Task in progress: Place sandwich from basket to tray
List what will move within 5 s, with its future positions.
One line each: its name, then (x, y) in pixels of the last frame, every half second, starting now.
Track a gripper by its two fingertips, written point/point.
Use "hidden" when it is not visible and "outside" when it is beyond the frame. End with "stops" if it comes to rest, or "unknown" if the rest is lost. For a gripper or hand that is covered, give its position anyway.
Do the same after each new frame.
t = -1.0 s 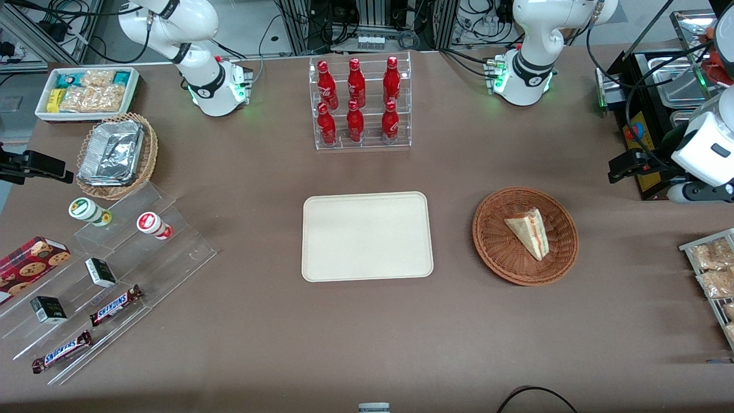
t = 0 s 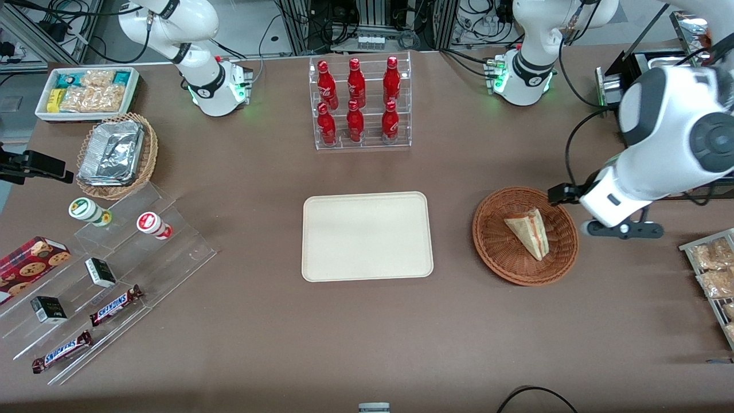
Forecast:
triangular sandwich: (529, 233) (529, 233) (529, 233) (529, 233) (529, 233) (529, 233) (530, 234) (495, 239) (456, 244) (412, 244) (378, 240)
gripper: (554, 202)/(595, 204) (531, 214)/(566, 213) (526, 220)/(557, 210) (527, 226)/(546, 206) (521, 229)/(540, 209) (522, 230)/(534, 216) (526, 225)/(532, 220) (515, 222)/(519, 219) (462, 229)/(468, 227) (403, 225)/(409, 223) (369, 223)/(374, 221)

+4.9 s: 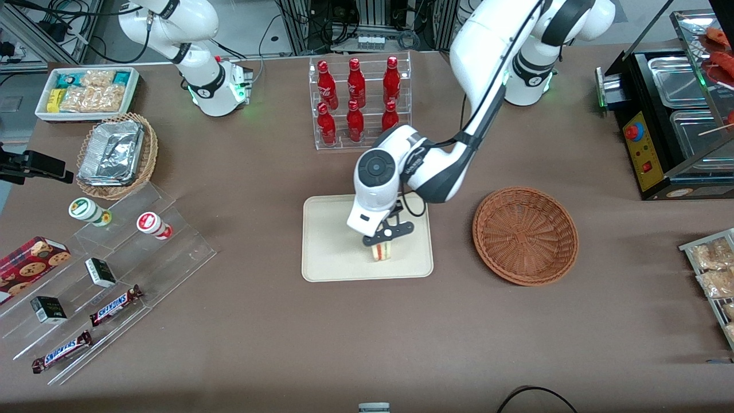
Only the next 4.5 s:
triangular sandwich: (381, 240) (369, 240) stops
gripper: (375, 223)/(380, 222) (365, 224)/(369, 223) (362, 228)/(370, 226) (348, 232)/(376, 221) (349, 220)/(381, 210) (397, 227)/(434, 220) (449, 226)/(487, 222) (507, 213)/(548, 210) (556, 177)/(600, 179) (589, 162)/(637, 163)

